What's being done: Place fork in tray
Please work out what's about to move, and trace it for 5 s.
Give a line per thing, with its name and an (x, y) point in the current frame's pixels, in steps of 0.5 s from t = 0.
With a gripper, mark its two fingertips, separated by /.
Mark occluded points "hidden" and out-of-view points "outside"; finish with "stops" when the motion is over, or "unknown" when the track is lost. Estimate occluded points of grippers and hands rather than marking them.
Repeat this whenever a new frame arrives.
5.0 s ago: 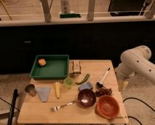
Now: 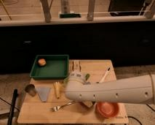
robot's right gripper: (90, 106)/(77, 91) (88, 106)/(74, 92) (86, 108)/(72, 95) (86, 108)/(71, 96) (84, 108)/(69, 97) (78, 110)/(64, 98) (73, 114)/(62, 100) (70, 116)/(59, 102) (69, 117)/(58, 103) (66, 113)/(62, 107) (64, 110)/(63, 109)

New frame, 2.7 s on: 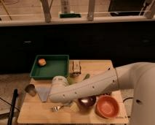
silver fork: (62, 106) (62, 106) (62, 106) (62, 106) (63, 108) (63, 108) (63, 105) (63, 102) (62, 99) (62, 96) (62, 93)
robot's right gripper: (76, 112)/(64, 99) (72, 115)/(60, 101) (70, 116)/(59, 103) (68, 115)/(60, 105) (65, 111)/(63, 109) (64, 110)/(63, 109) (63, 108)/(62, 108) (62, 104)/(61, 103) (61, 99)/(60, 98) (61, 96)/(60, 95) (63, 92)/(62, 91)

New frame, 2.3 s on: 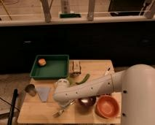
silver fork: (63, 109) (63, 106) (63, 103) (62, 100) (62, 97) (62, 94) (62, 91) (61, 88) (61, 85) (61, 82) (61, 80)
robot's right gripper: (64, 110)/(63, 109) (64, 110)/(63, 109) (62, 106)/(61, 105) (61, 100)/(61, 100) (61, 97)/(60, 96) (63, 93)/(61, 92) (63, 90)/(61, 89) (62, 86)/(60, 85) (63, 84)/(61, 83) (62, 80)/(61, 79) (61, 78)/(60, 77)

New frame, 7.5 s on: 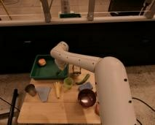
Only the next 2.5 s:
silver fork: (62, 70) (62, 69) (62, 68) (60, 68) (59, 67) (57, 67)
robot's right gripper: (62, 70)/(61, 70) (63, 70)/(60, 69) (62, 69)/(61, 68) (61, 68)/(60, 68) (59, 67)/(59, 67) (58, 67)/(57, 66)

